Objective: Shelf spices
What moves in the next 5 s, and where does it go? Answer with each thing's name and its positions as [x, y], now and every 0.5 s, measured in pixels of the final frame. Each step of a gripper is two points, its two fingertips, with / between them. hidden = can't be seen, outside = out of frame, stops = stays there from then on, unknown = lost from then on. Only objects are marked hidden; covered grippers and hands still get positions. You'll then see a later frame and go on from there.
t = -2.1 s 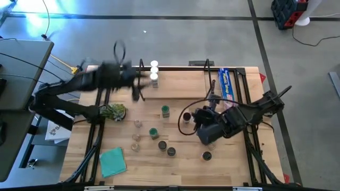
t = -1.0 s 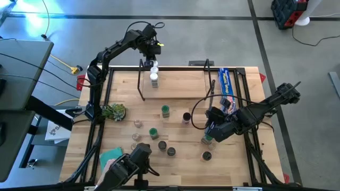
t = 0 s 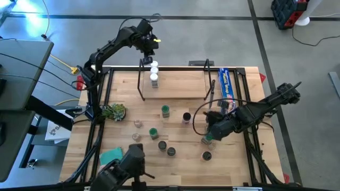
robot's left gripper: [153, 55]/[153, 55] [152, 53]/[152, 53] [155, 68]/[155, 68] [152, 78]/[152, 78] [139, 72]/[139, 72] [133, 83]/[133, 83] [134, 91]/[134, 91] stops
robot's right gripper: [210, 120]/[210, 120] [224, 116]/[227, 110] [220, 121]/[222, 110] [218, 118]/[219, 112] [210, 111]/[209, 104] [190, 142]/[185, 136] [187, 141]/[180, 138] [184, 139]/[176, 134] [188, 137]/[185, 128] [184, 140]/[186, 131] [182, 140]/[184, 131]

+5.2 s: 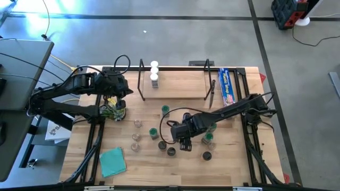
robot's right gripper: [182, 141]/[183, 131] [176, 139]/[179, 129] [178, 137]/[179, 131] [164, 116]/[165, 108] [155, 93]/[155, 87] [155, 94]/[155, 87] [155, 93]/[155, 86] [156, 91]/[156, 84] [156, 91]/[156, 83] [158, 96]/[157, 88] [160, 98]/[160, 98]

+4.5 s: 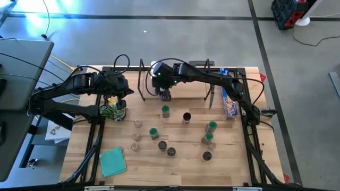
robot's left gripper: [134, 92]/[134, 92] [133, 92]/[133, 92] [133, 92]/[133, 92] [133, 92]/[133, 92] [133, 92]/[133, 92] [139, 97]/[139, 97] [149, 91]/[149, 91] [149, 87]/[149, 87] [150, 86]/[150, 86] [145, 85]/[145, 85] [141, 87]/[141, 87]
robot's right gripper: [158, 96]/[157, 88] [160, 98]/[160, 98] [162, 87]/[162, 87] [164, 88]/[164, 88] [159, 86]/[160, 86] [168, 90]/[168, 90] [176, 91]/[176, 91] [186, 84]/[186, 84] [184, 86]/[184, 86] [165, 94]/[165, 94] [160, 88]/[160, 88]

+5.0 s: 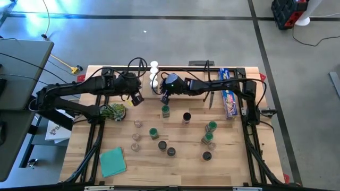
robot's left gripper: [141, 87]/[141, 87] [141, 87]/[141, 87] [141, 87]/[141, 87] [141, 87]/[141, 87] [141, 87]/[141, 87] [141, 87]/[141, 87] [141, 87]/[141, 87] [141, 87]/[141, 87] [141, 87]/[141, 87] [142, 95]/[142, 95] [137, 119]/[137, 119]
robot's right gripper: [160, 88]/[160, 88] [158, 88]/[158, 88] [159, 86]/[159, 86] [159, 84]/[159, 84] [158, 84]/[158, 84] [159, 92]/[159, 92] [153, 95]/[153, 95] [154, 91]/[154, 91] [154, 92]/[154, 91] [159, 93]/[159, 93] [171, 115]/[171, 115]

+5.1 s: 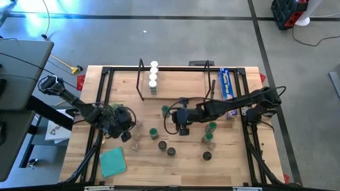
small clear spice jar: [138, 124] [138, 124] [138, 124] [139, 125] [149, 120] [160, 108] [173, 86] stops
robot's left gripper: [136, 123]/[136, 123] [131, 126]/[134, 131] [136, 120]/[139, 128] [140, 121]/[142, 127] [144, 122]/[146, 128] [164, 94]/[165, 100] [172, 83]/[174, 88] [170, 82]/[173, 87] [171, 81]/[175, 87] [163, 73]/[166, 82] [136, 81]/[141, 89]
robot's right gripper: [173, 117]/[173, 117] [178, 116]/[178, 116] [178, 115]/[178, 115] [178, 115]/[178, 115] [186, 114]/[186, 114] [194, 110]/[194, 109] [199, 111]/[199, 111] [199, 111]/[199, 111] [197, 110]/[198, 110] [175, 103]/[176, 103] [169, 86]/[169, 86]

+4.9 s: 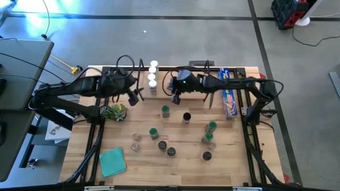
small clear spice jar: [171, 86] [171, 85] [170, 83] [169, 80] [169, 79] [169, 80] [167, 77] [166, 75] stops
robot's left gripper: [139, 79]/[143, 87] [133, 86]/[138, 94] [133, 86]/[138, 94] [133, 86]/[138, 94] [133, 86]/[138, 94] [133, 87]/[138, 94] [133, 87]/[138, 95] [133, 87]/[138, 95] [133, 87]/[138, 95] [133, 89]/[138, 96] [132, 117]/[134, 126]
robot's right gripper: [168, 88]/[168, 88] [169, 84]/[169, 84] [168, 82]/[168, 82] [167, 76]/[167, 76] [170, 76]/[170, 76] [172, 85]/[172, 85] [167, 82]/[167, 82] [166, 81]/[166, 80] [167, 79]/[167, 79] [169, 78]/[169, 78] [177, 102]/[177, 102]

